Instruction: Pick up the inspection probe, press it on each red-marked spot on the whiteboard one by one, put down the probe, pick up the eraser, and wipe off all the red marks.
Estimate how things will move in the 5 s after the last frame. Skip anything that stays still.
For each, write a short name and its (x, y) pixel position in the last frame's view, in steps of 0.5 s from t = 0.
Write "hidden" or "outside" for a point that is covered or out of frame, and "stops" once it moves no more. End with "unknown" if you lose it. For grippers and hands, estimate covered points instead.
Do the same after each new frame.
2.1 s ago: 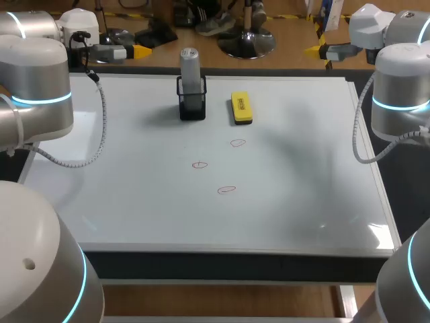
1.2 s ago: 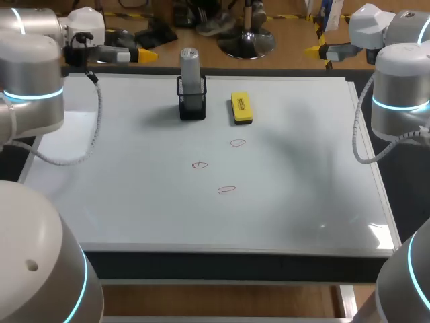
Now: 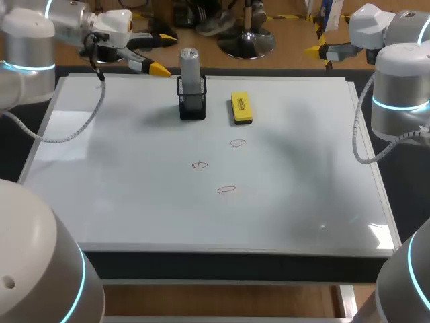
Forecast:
gray cylindrical probe: (191, 80) (191, 80) (191, 80) (191, 80) (191, 80) (191, 79) (191, 76) (191, 72) (191, 64) (184, 51) (164, 48)
robot's left gripper: (174, 55) (184, 66) (191, 71) (201, 69) (208, 65) (204, 66) (203, 66) (203, 62) (202, 48) (200, 30) (174, 28)

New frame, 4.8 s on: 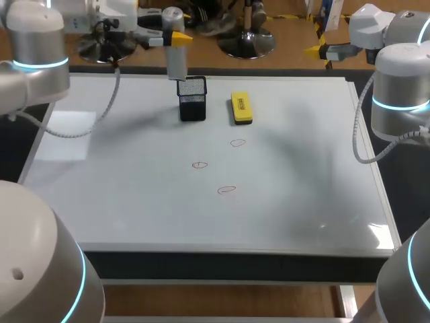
gray cylindrical probe: (175, 44) (148, 54) (124, 67) (109, 78) (103, 85) stops
robot's left gripper: (186, 27) (157, 34) (133, 48) (117, 59) (111, 68) stops
robot's right gripper: (325, 36) (325, 36) (325, 36) (325, 36) (325, 36) (325, 36) (323, 37) (301, 50) (289, 58) (281, 63) (280, 60)

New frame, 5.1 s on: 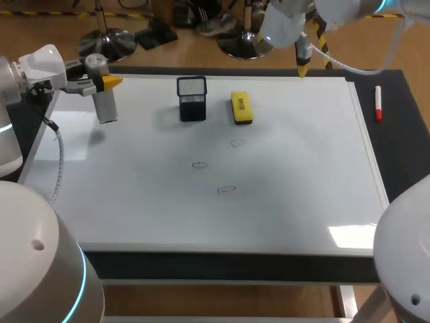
yellow whiteboard eraser: (242, 108) (242, 108) (242, 108) (242, 108) (242, 108) (247, 104) (254, 100) (266, 97) (297, 100) (318, 115) (324, 123)
robot's right gripper: (280, 60) (268, 74) (255, 90) (245, 100) (244, 107) (244, 107) (244, 105) (268, 95) (301, 99) (322, 117) (326, 123)

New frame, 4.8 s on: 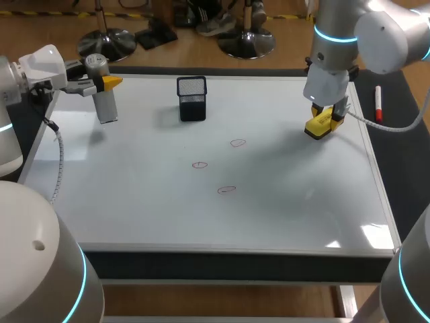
gray cylindrical probe: (101, 88) (101, 88) (101, 88) (117, 104) (143, 119) (168, 131) (183, 132) (196, 133) (197, 134) (198, 135) (193, 135)
robot's left gripper: (109, 69) (109, 69) (110, 69) (125, 84) (153, 103) (180, 114) (200, 116) (208, 117) (209, 120) stops

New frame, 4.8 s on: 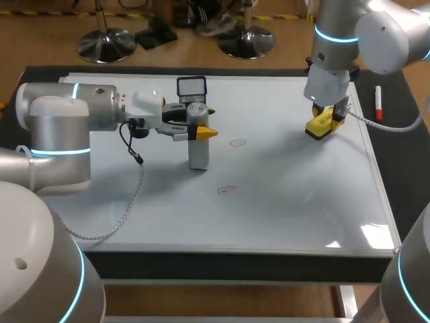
gray cylindrical probe: (198, 136) (185, 133) (171, 130) (136, 135) (96, 141) (74, 147) (69, 150) stops
yellow whiteboard eraser: (325, 123) (325, 123) (325, 123) (325, 123) (325, 123) (325, 123) (325, 123) (309, 128) (268, 142) (226, 154) (198, 158)
robot's left gripper: (210, 120) (209, 119) (187, 113) (148, 111) (105, 120) (76, 127) stops
robot's right gripper: (326, 123) (326, 123) (326, 123) (326, 123) (326, 123) (326, 123) (326, 123) (315, 125) (270, 140) (225, 153) (195, 156)

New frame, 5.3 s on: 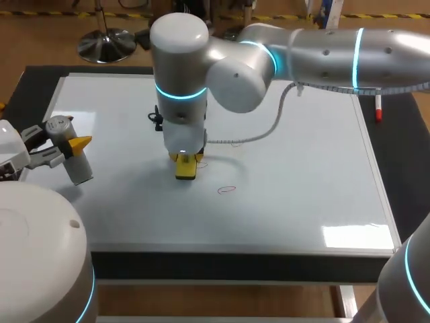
gray cylindrical probe: (69, 150) (69, 150) (69, 150) (69, 150) (69, 150) (69, 150) (69, 150) (69, 150) (69, 150) (96, 140) (140, 123)
yellow whiteboard eraser: (187, 161) (185, 162) (190, 163) (208, 162) (228, 152) (253, 143) (301, 142) (330, 150) stops
robot's left gripper: (75, 128) (75, 128) (75, 128) (75, 128) (75, 128) (75, 128) (75, 128) (75, 128) (75, 128) (100, 120) (151, 104)
robot's right gripper: (187, 158) (186, 160) (191, 162) (209, 161) (220, 156) (254, 139) (304, 141) (332, 149) stops

